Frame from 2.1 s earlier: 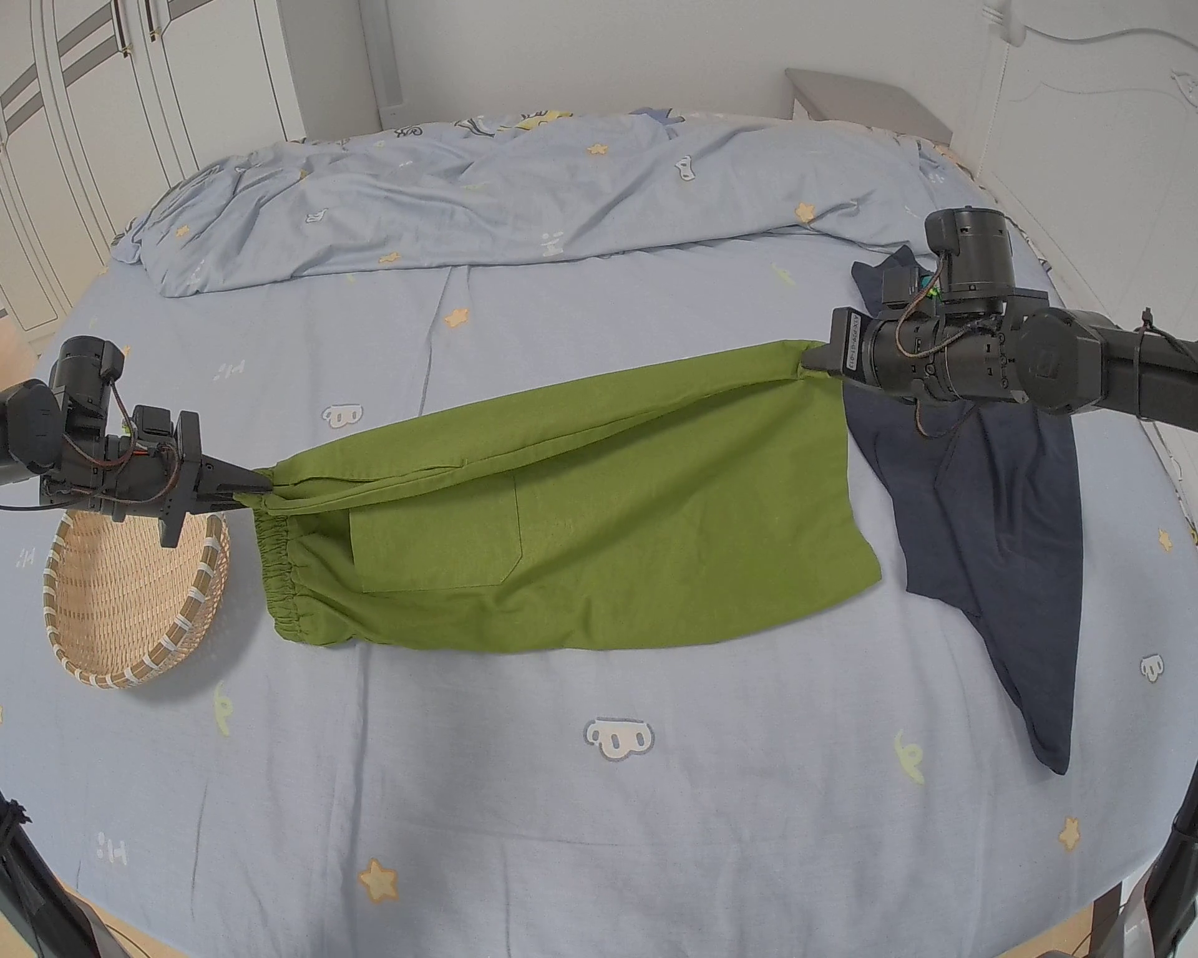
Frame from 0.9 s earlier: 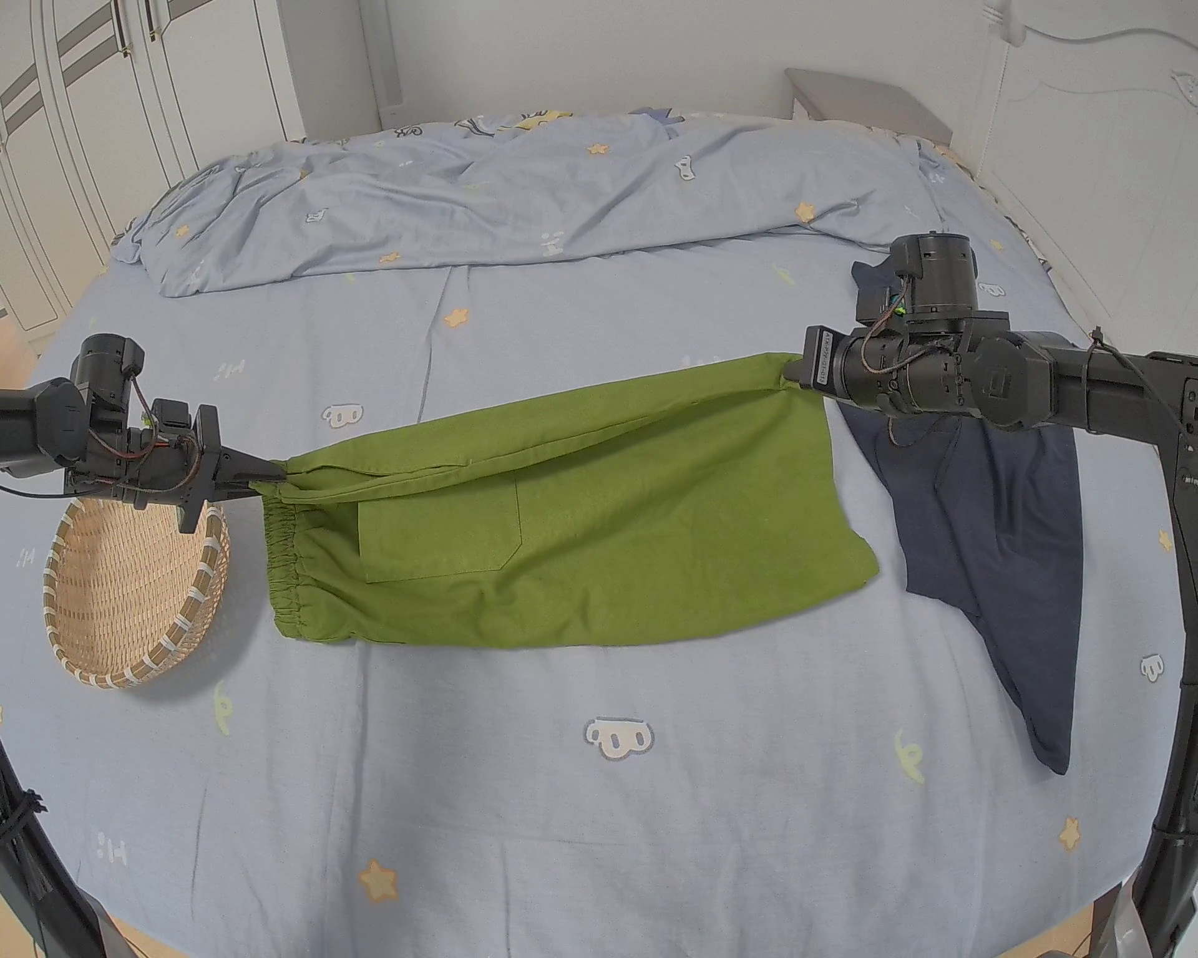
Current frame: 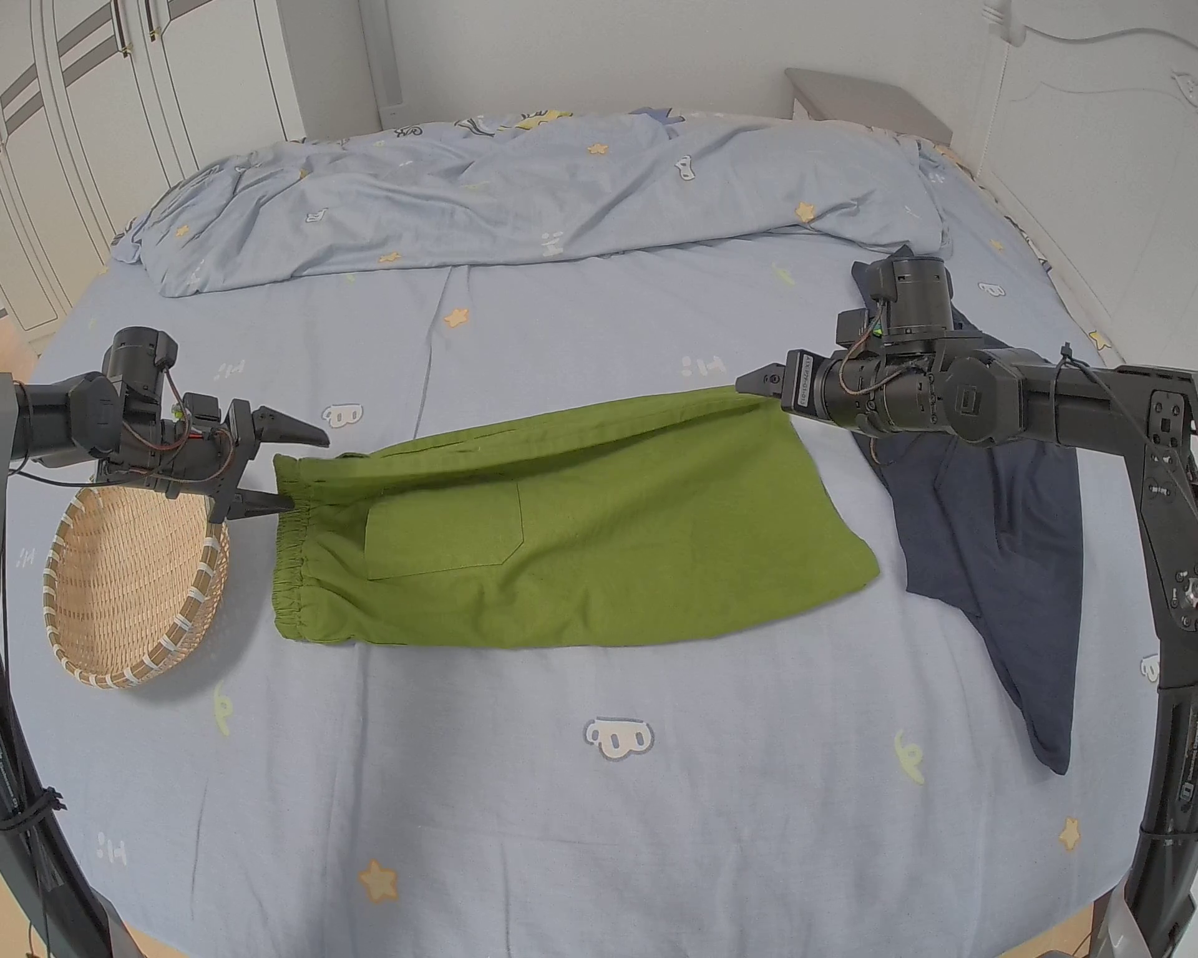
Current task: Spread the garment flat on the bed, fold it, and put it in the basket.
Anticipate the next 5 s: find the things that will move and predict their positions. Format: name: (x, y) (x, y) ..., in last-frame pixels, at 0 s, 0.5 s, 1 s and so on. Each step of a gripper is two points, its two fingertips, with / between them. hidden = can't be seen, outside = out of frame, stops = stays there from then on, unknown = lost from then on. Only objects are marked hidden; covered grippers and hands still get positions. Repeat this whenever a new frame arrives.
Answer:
green shorts: (577, 526) (575, 515) (575, 515) (575, 515) (575, 515) (575, 515) (575, 515) (575, 515) (567, 513) stops
robot's left gripper: (287, 490)/(320, 431) (306, 441)/(338, 367) (284, 411)/(318, 334) (258, 502)/(300, 442) (275, 532)/(317, 483) (285, 554)/(332, 511) (301, 559)/(347, 518) (313, 553)/(349, 502) (315, 528)/(321, 520) (303, 512)/(309, 504) (304, 510)/(310, 502)
robot's right gripper: (734, 394)/(800, 410) (738, 409)/(812, 426) (758, 388)/(834, 411) (800, 388)/(869, 421) (809, 398)/(876, 432) (806, 402)/(873, 435) (804, 407)/(871, 439) (806, 407)/(873, 439) (805, 411)/(869, 445) (802, 453)/(851, 491) (770, 505)/(817, 538)

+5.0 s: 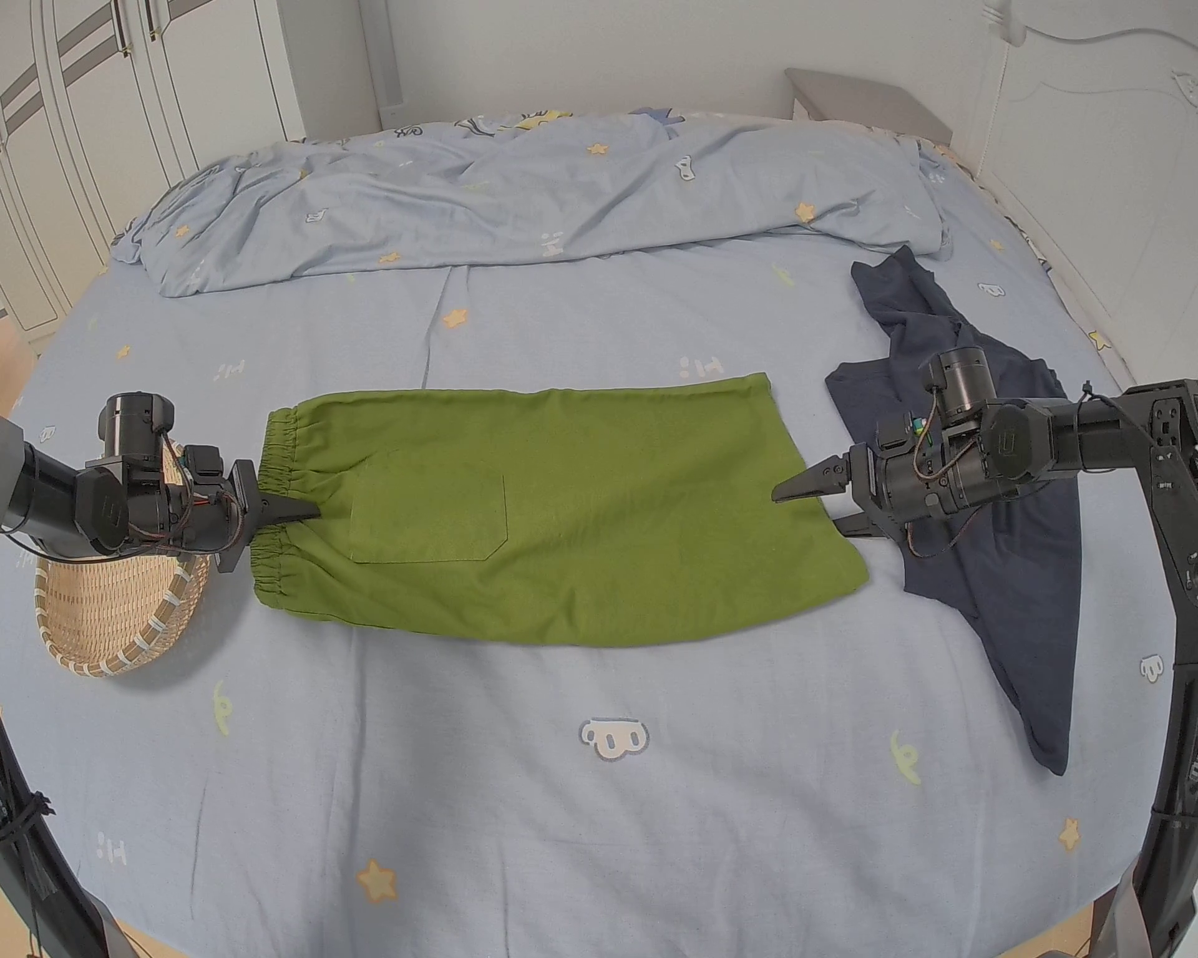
green shorts: (558, 511) (558, 511) (556, 509) (559, 560) (560, 664) (548, 731) (539, 751) (533, 752) (479, 741) (472, 733) (502, 733)
robot's left gripper: (304, 510)/(310, 502) (305, 511)/(311, 503) (302, 510)/(308, 501) (293, 524)/(298, 515) (272, 628)/(278, 621) (247, 700)/(253, 696) (246, 702)/(251, 697) (243, 699)/(249, 695) (176, 662)/(182, 659) (192, 635)/(200, 630) (336, 668)/(353, 668)
robot's right gripper: (770, 505)/(817, 538) (766, 527)/(808, 554) (796, 535)/(800, 538) (825, 539)/(829, 542) (843, 716)/(848, 717) (831, 815)/(836, 814) (827, 829)/(837, 827) (819, 783)/(880, 765) (871, 657)/(937, 648) (881, 643)/(946, 635) (881, 641)/(946, 634)

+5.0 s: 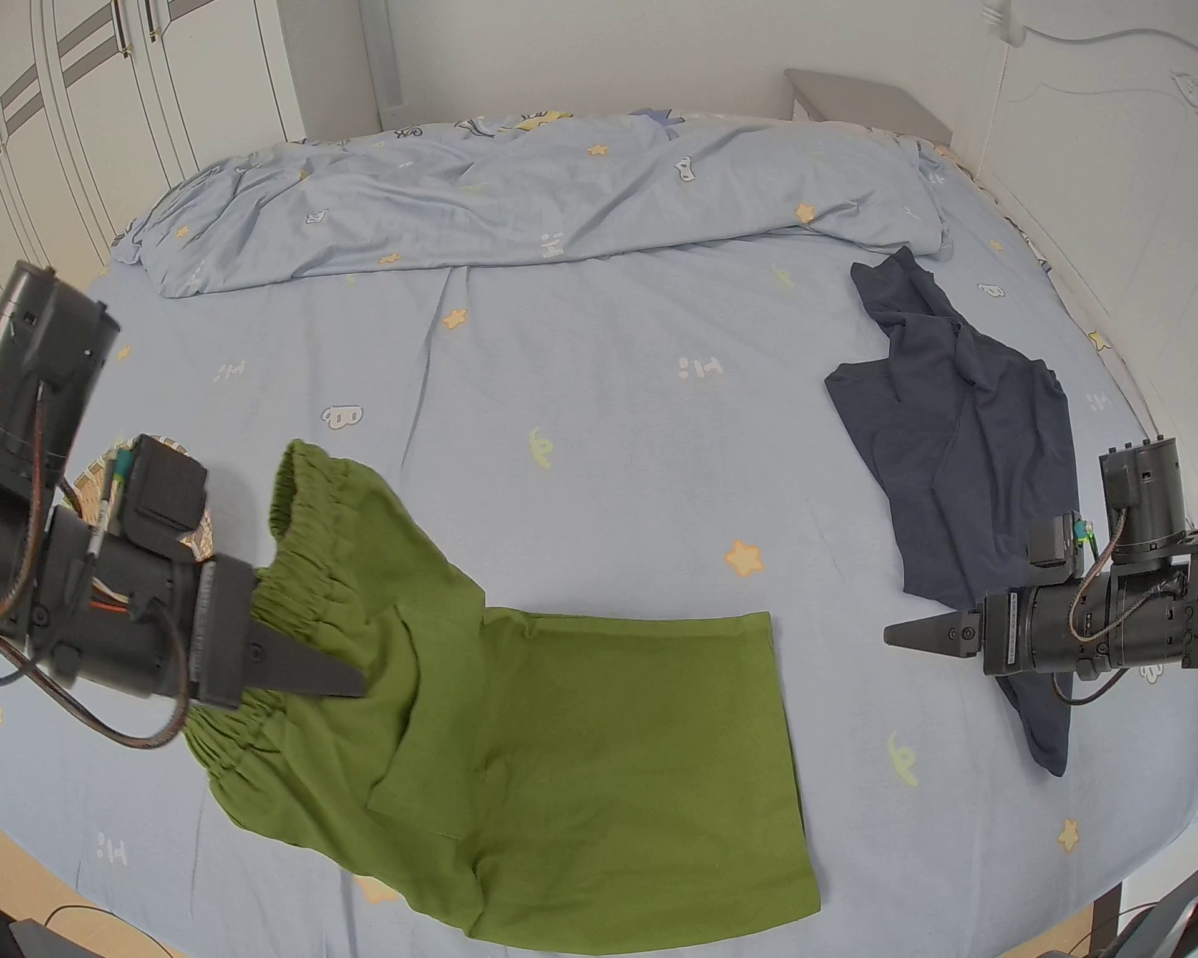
green shorts: (502, 733) (570, 755) (616, 771) (630, 776) (643, 780) (646, 780) (646, 780) (646, 780) (647, 778) (641, 772) (517, 713)
robot's left gripper: (336, 668)/(353, 668) (549, 702)/(574, 700) (625, 767)/(652, 766) (693, 782)/(718, 782) (674, 779)/(806, 772) (608, 738)/(742, 712) (428, 696)/(498, 666) (471, 757)/(540, 739) (544, 783)/(608, 770) (570, 766)/(576, 764) (451, 691)/(455, 686)
robot's right gripper: (881, 641)/(946, 634) (882, 642)/(948, 635) (880, 645)/(946, 638) (881, 647)/(947, 640) (879, 649)/(945, 642) (863, 665)/(930, 651) (810, 749)/(880, 710) (814, 749)/(883, 710) (816, 746)/(885, 709) (818, 744)/(887, 708) (823, 737)/(891, 703)

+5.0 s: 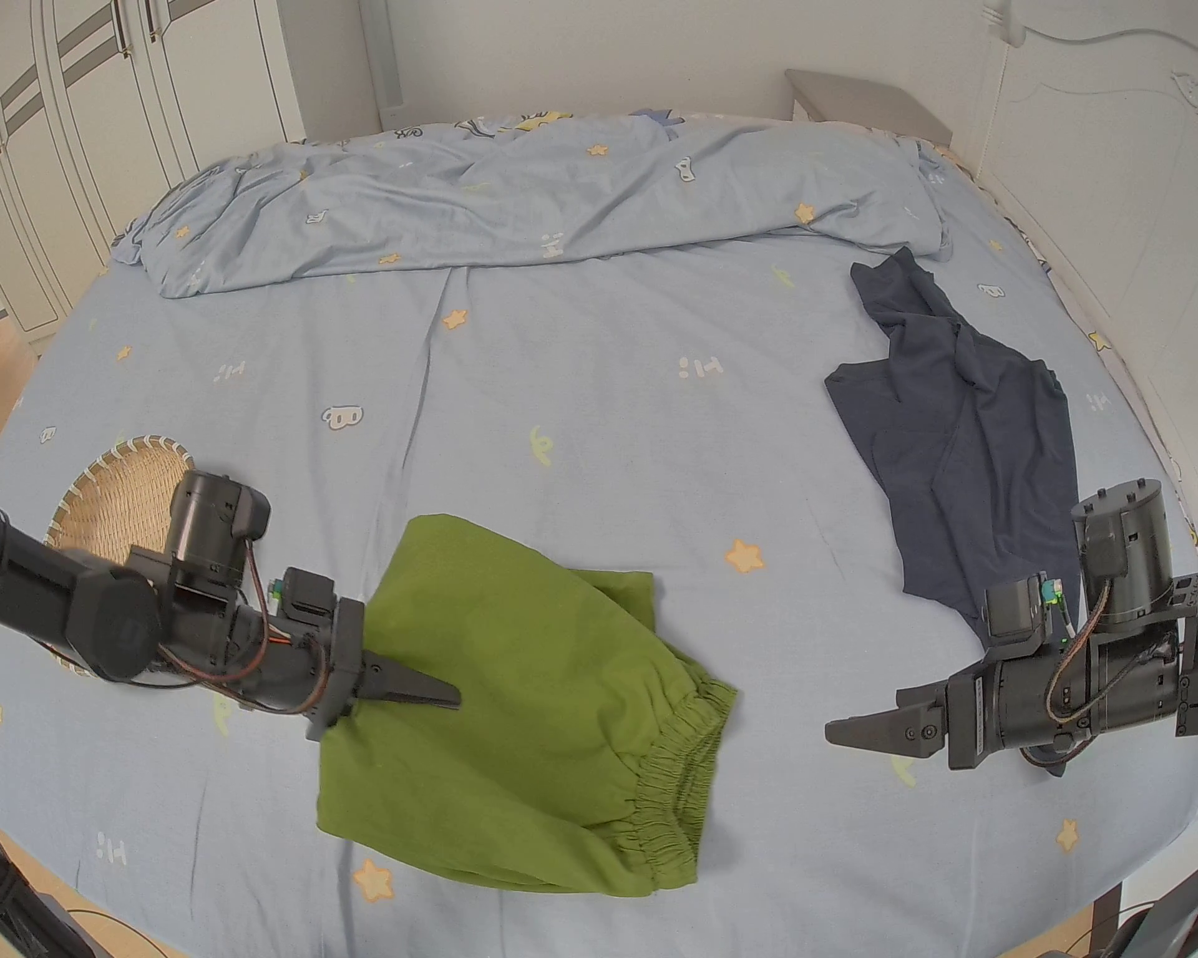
green shorts: (517, 713) (443, 671) (419, 662) (428, 673) (421, 646) (359, 561) (288, 512) (298, 558) (299, 562) stops
woven wicker basket: (124, 556) (132, 557) (171, 561) (240, 570) (279, 576) stops
robot's left gripper: (451, 691)/(455, 686) (363, 626)/(367, 620) (364, 628)/(369, 623) (371, 638)/(375, 634) (416, 640)/(421, 639) (285, 462)/(288, 463) (224, 424)/(225, 421) (214, 542)/(217, 539) (240, 551)/(245, 548) (223, 566)/(252, 558) (167, 508)/(244, 485)

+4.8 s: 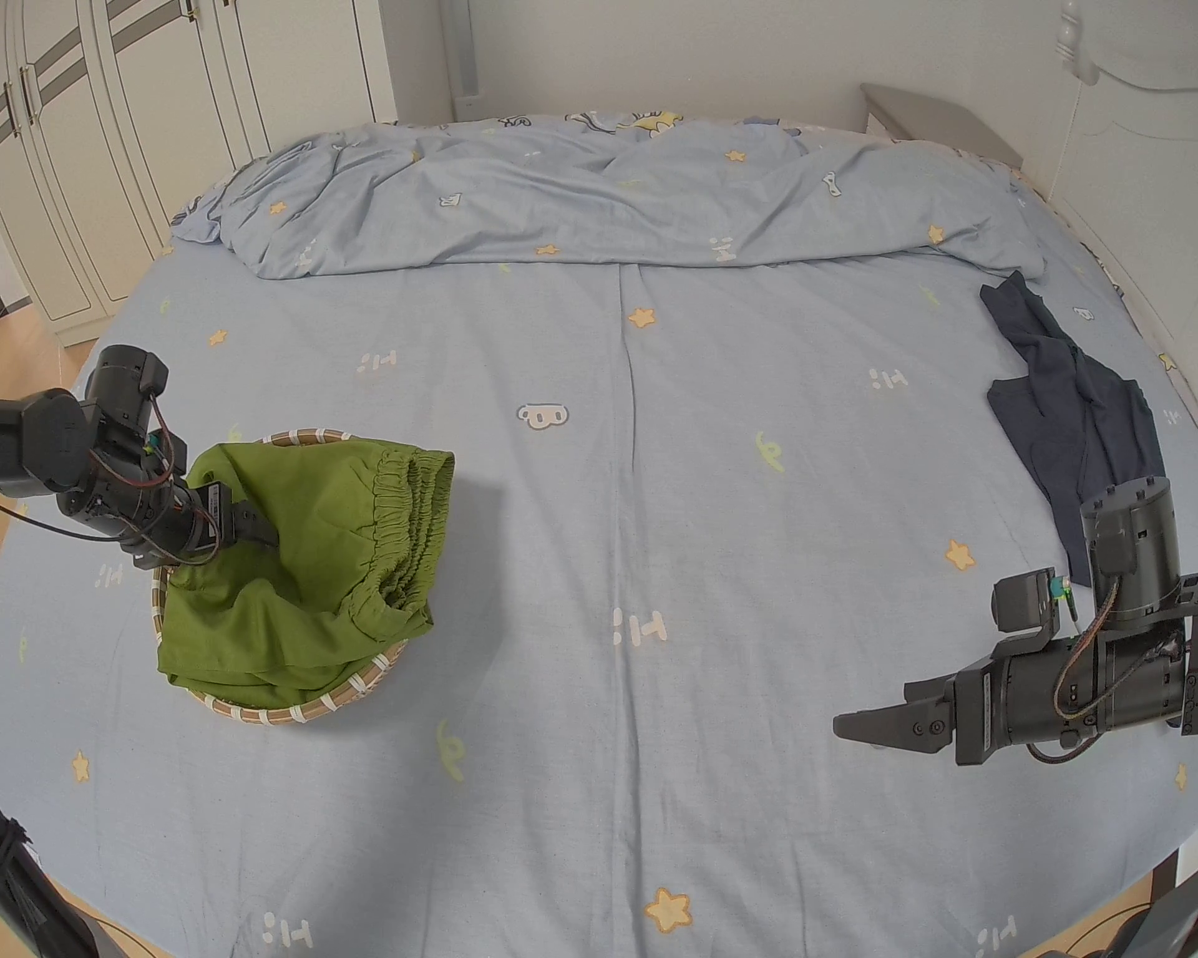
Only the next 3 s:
robot's left gripper: (194, 548)/(269, 529) (107, 464)/(185, 436) (16, 573)/(80, 566) (60, 792)/(134, 831) (58, 801)/(149, 852) stops
robot's right gripper: (831, 731)/(899, 696) (854, 711)/(923, 678) (1038, 733)/(1082, 677) (1121, 818)/(1170, 753) (1149, 784)/(1194, 760) (1169, 757)/outside (1150, 778)/outside

